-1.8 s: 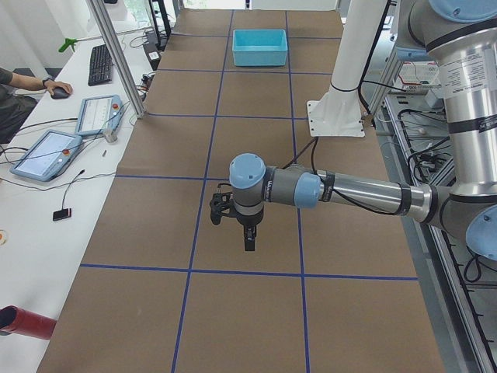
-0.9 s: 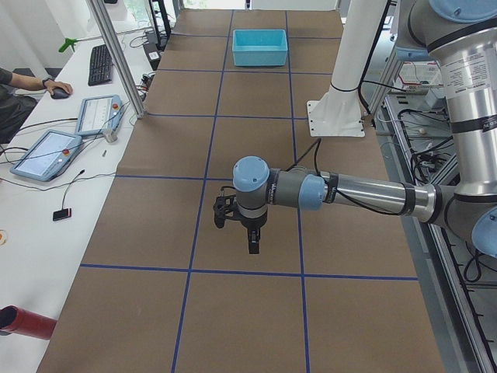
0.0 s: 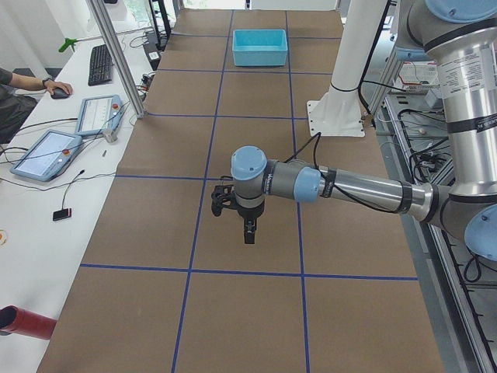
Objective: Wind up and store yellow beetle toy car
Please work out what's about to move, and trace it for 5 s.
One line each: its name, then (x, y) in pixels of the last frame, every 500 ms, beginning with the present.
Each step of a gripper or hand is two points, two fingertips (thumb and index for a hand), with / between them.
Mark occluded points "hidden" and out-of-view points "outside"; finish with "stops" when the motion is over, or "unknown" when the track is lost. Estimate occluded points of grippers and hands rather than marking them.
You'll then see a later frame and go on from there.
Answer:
robot's left gripper: (250, 240)/(252, 215) (248, 219)/(255, 196) (256, 187)/(270, 170) (258, 173)/(278, 165) (258, 162)/(279, 160) (251, 169)/(272, 167) (245, 182)/(266, 182) (242, 191)/(264, 192) (240, 199)/(261, 199) (237, 203)/(258, 203) (236, 205)/(256, 205)

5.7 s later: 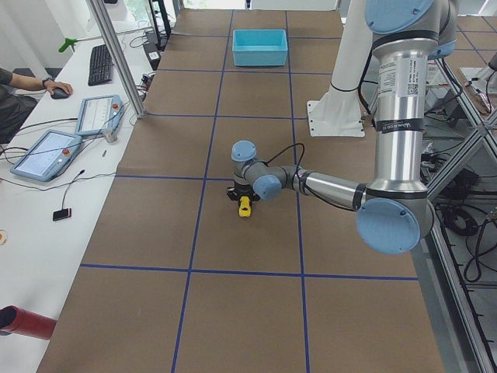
yellow beetle toy car: (245, 206) (242, 195) (240, 186) (244, 184) (247, 183) (249, 185) (249, 190) (249, 195) (249, 198) (249, 200) (250, 194)
human hand: (53, 95)/(69, 94) (53, 95)/(69, 94) (53, 95)/(69, 94) outside outside outside outside (22, 117)/(25, 124) outside outside outside
robot's left gripper: (239, 205)/(251, 206) (237, 197)/(247, 198) (235, 182)/(245, 184) (240, 175)/(249, 177) (244, 176)/(253, 178) (246, 180)/(255, 181) (248, 187)/(258, 188) (246, 192)/(256, 193) (246, 196)/(256, 197) stops

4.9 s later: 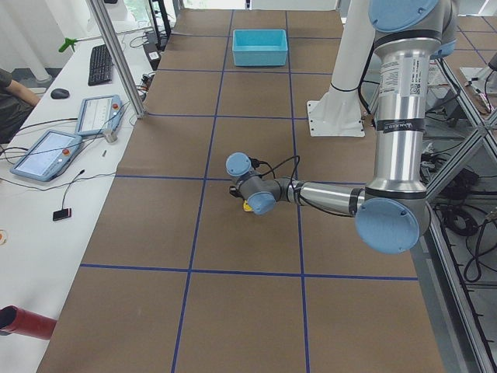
yellow beetle toy car: (248, 201) (255, 172) (261, 143) (266, 111) (270, 85) (271, 80) stops
robot's left gripper: (245, 200)/(255, 200) (238, 199)/(257, 200) (234, 199)/(255, 201) (228, 204)/(249, 204) (214, 219)/(237, 215) (206, 243)/(228, 230) (209, 265)/(220, 240) (211, 268)/(214, 241) (213, 263)/(213, 235) (217, 260)/(216, 233) (223, 265)/(221, 237)
robot's right gripper: (248, 9)/(248, 2) (248, 9)/(248, 2) (248, 9)/(248, 2) (248, 9)/(248, 2) (248, 9)/(248, 2) (248, 9)/(248, 2) (245, 7)/outside (243, 12)/(239, 5) (242, 27)/(234, 21) (247, 38)/(236, 34) (263, 62)/(249, 60)

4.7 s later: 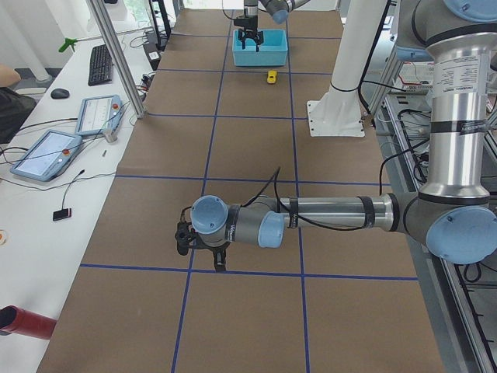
robot's right gripper: (253, 50)/(241, 47) (269, 67)/(255, 67) (262, 67)/(248, 65) (256, 63)/(242, 60) (276, 68)/(260, 69) (279, 67)/(264, 70) (274, 68)/(259, 70) (278, 74)/(263, 75) (278, 74)/(264, 76) (279, 76)/(265, 77) (275, 76)/(267, 77)

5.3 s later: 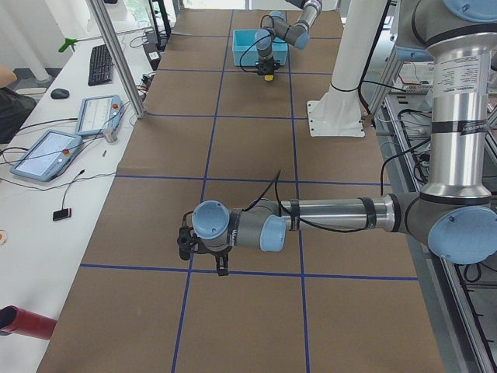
yellow beetle toy car: (269, 75) (262, 61) (259, 47) (258, 37) hidden hidden hidden hidden hidden hidden hidden
robot's right gripper: (273, 74)/(265, 75) (266, 62)/(259, 62) (257, 42)/(249, 43) (261, 38)/(254, 39) (259, 43)/(251, 44) (257, 41)/(243, 42) (249, 26)/(237, 20) (244, 11)/(243, 2) (243, 2)/outside (243, 3)/outside (248, 5)/outside

